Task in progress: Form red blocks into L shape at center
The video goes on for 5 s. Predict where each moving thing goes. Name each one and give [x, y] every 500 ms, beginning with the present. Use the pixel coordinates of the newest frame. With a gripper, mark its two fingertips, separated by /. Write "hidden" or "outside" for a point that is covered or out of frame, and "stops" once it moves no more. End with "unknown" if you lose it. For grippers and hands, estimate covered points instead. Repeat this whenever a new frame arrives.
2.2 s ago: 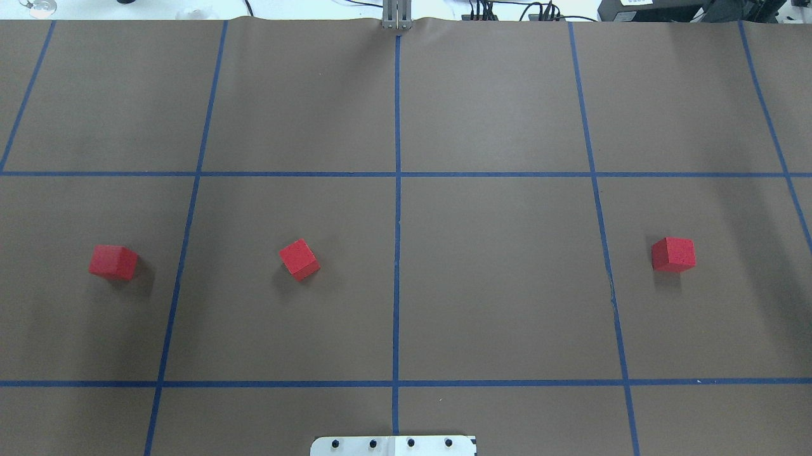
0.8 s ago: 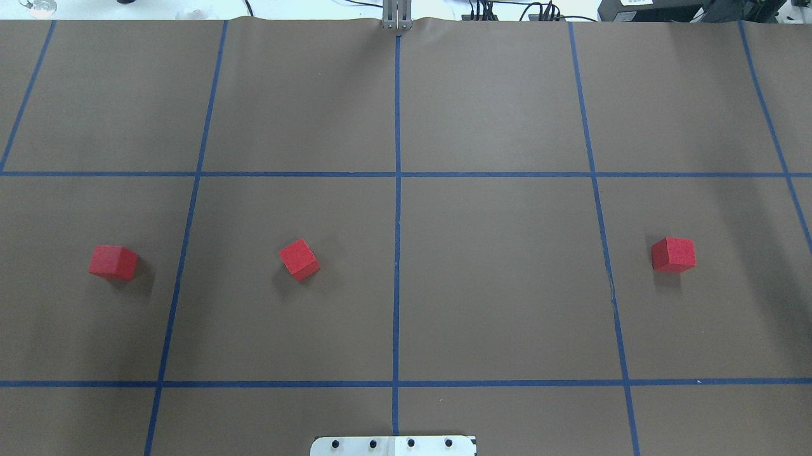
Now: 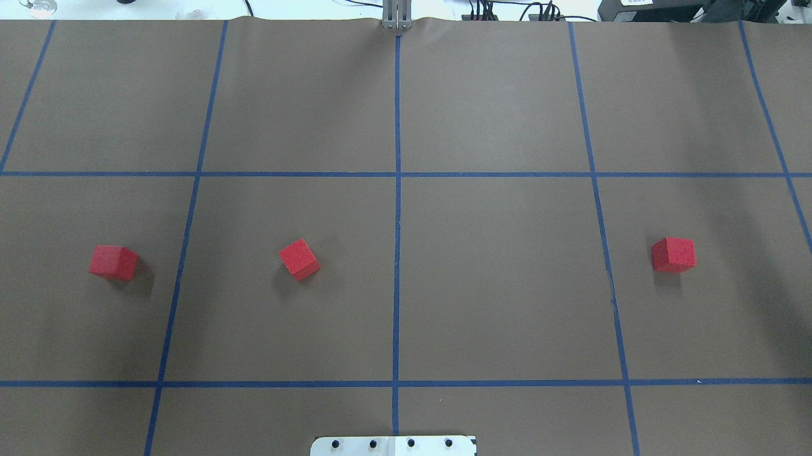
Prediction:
red block: [674, 255] [674, 255] [674, 255] [674, 255] [674, 255] [674, 255] [675, 256] [628, 238] [516, 241] [408, 249] [398, 255]
robot's right gripper: outside [752, 185]/[805, 191] [695, 219]/[745, 227] [670, 241]/[719, 247] [659, 244]/[707, 248] [653, 243]/[695, 246] [660, 248]/[689, 250] [623, 232]/[649, 235] [487, 229]/[514, 234] [393, 239]/[422, 246] [386, 245]/[414, 252]

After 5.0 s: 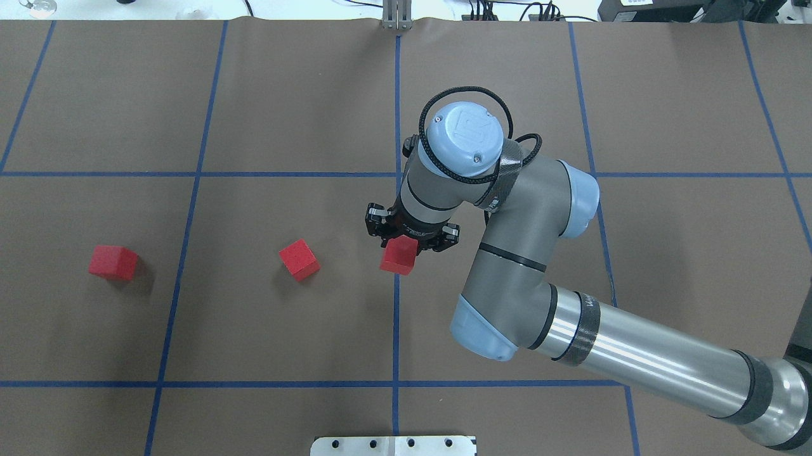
red block: [398, 255] [398, 265] [398, 275] [398, 285] [399, 291] stops
robot's left gripper: outside outside outside outside outside outside outside outside/[18, 166] [130, 212]/[180, 190] [181, 239]/[230, 217] [238, 256]/[283, 231]
robot's right gripper: [386, 245]/[414, 252] [384, 256]/[412, 261] [386, 263]/[413, 268] [386, 275]/[413, 279] [387, 282]/[414, 286] [389, 284]/[416, 288] [376, 276]/[422, 282] [421, 225]/[473, 237] [528, 195]/[579, 206] [594, 191]/[646, 198] [641, 194]/[693, 197]

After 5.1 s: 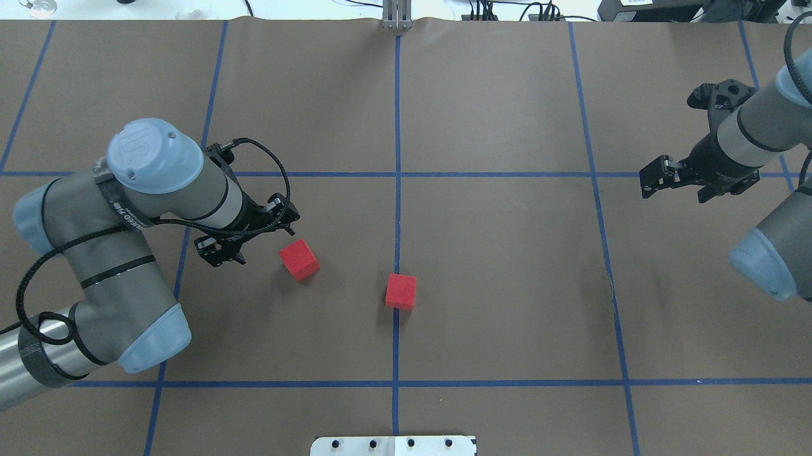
red block: [299, 260] [299, 260] [299, 260] [302, 258] [315, 252] [327, 246] [363, 238] [392, 243] [399, 248] [401, 253] [400, 257]
robot's left gripper: [245, 258]/[290, 232] [268, 263]/[311, 237] [270, 267]/[313, 242] [276, 266]/[314, 243] [287, 262]/[311, 248] [309, 247]/[335, 236] [350, 232]/[378, 228] [379, 240]/[407, 238] [386, 242]/[414, 240] [388, 249]/[416, 247] [386, 253]/[414, 252]

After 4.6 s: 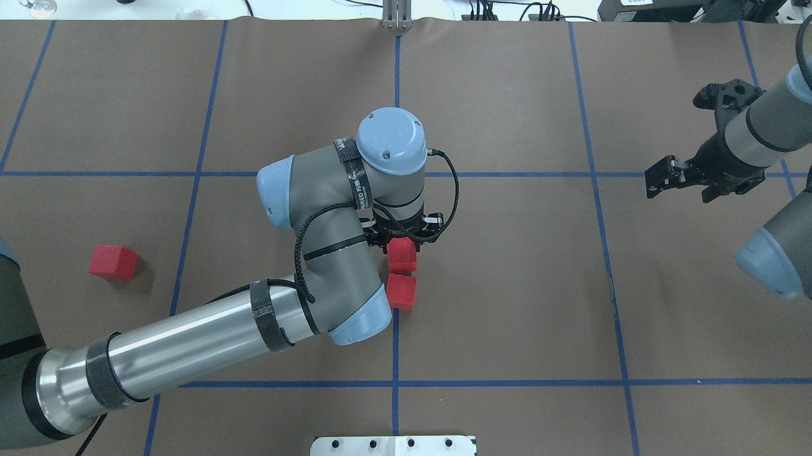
robot's left gripper: [388, 250]/[416, 248] [385, 254]/[413, 252] [384, 256]/[412, 254] [386, 259]/[413, 258] [386, 261]/[413, 259] [386, 261]/[414, 260] [378, 260]/[426, 259] [320, 249]/[370, 249] [148, 238]/[198, 250] [80, 239]/[127, 258] [75, 236]/[122, 254]

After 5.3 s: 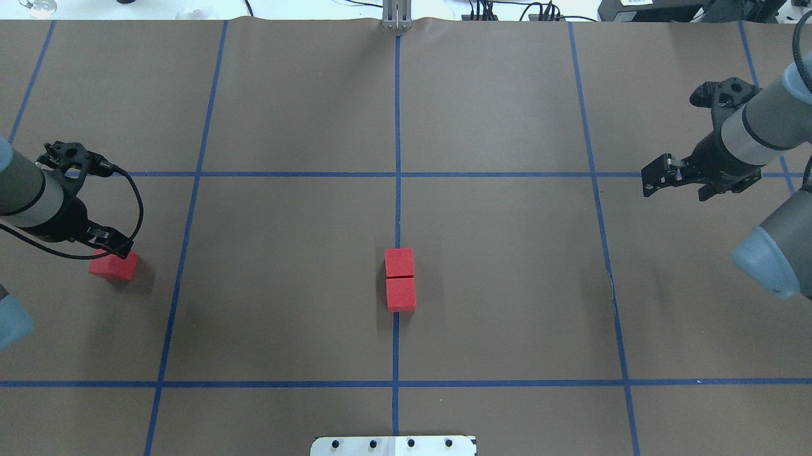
red block: [114, 262] [114, 262] [114, 262] [119, 263] [129, 263] [170, 244] [238, 224] [297, 227] [331, 242] [351, 254] [358, 256]
robot's left gripper: [78, 238]/[126, 254] [79, 243]/[128, 253] [85, 244]/[134, 249] [97, 249]/[141, 252] [109, 258]/[146, 260] [157, 239]/[184, 238] [224, 229]/[251, 216] [284, 233]/[298, 209] [327, 261]/[330, 234] [344, 273]/[343, 246] [352, 274]/[351, 247]

